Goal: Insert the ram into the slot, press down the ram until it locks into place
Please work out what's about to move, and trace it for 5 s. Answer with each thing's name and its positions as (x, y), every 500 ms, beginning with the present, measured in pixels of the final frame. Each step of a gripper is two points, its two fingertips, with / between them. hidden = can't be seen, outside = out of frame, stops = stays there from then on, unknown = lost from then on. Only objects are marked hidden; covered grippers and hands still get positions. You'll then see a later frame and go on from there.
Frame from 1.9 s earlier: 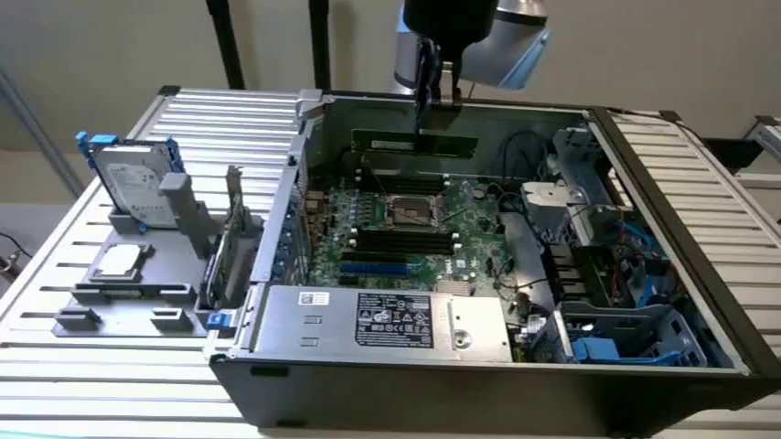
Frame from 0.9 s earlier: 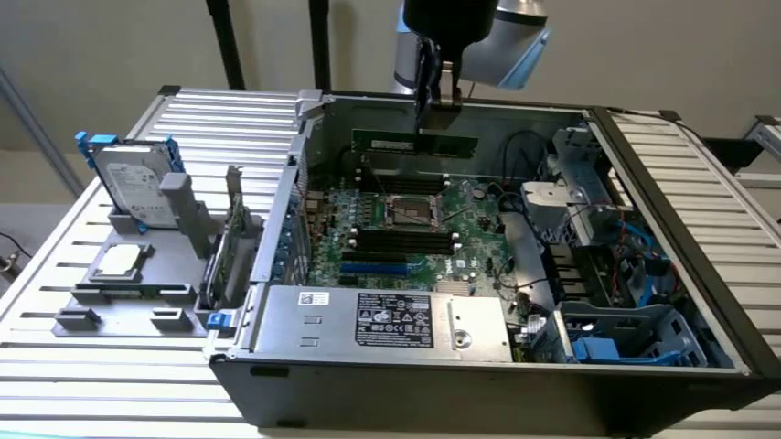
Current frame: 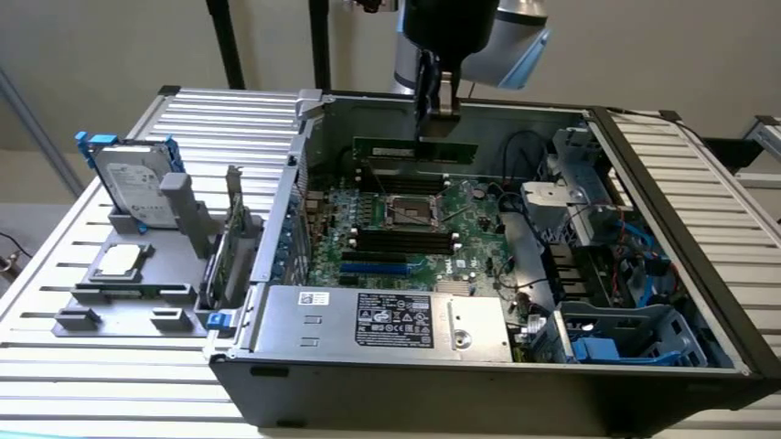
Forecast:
green RAM stick: (415, 151) (415, 158) (414, 165) (413, 171) (412, 177) (411, 183) (410, 188) (409, 193) (409, 198) (409, 202) (408, 207)
gripper: (422, 148)/(422, 150) (422, 154)/(422, 156) (421, 161)/(422, 163) (421, 168)/(421, 169) (419, 174)/(420, 176) (417, 180)/(418, 182) (416, 185)/(416, 187) (415, 189)/(415, 191) (414, 195)/(414, 196) (413, 200)/(414, 202) (413, 205)/(413, 207)

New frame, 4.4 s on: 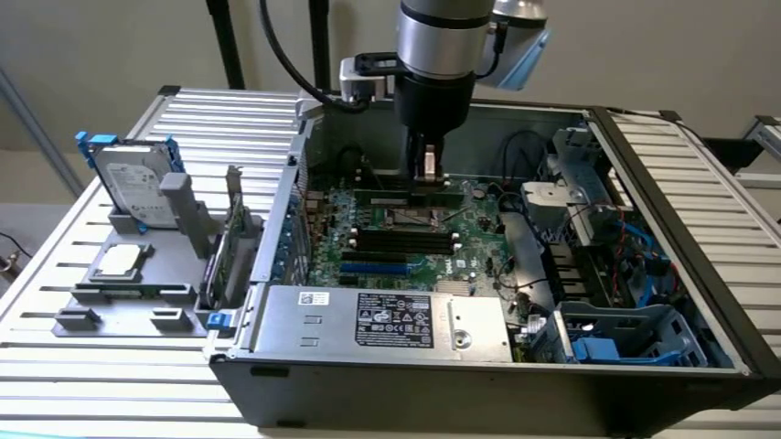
green RAM stick: (409, 201) (408, 206) (408, 210) (407, 215) (407, 219) (406, 222) (405, 224) stops
gripper: (414, 199)/(414, 201) (413, 204)/(413, 206) (412, 208)/(412, 210) (411, 212)/(411, 214) (411, 217)/(411, 218) (411, 221)/(411, 223) (410, 223)/(411, 225) (410, 224)/(410, 226) stops

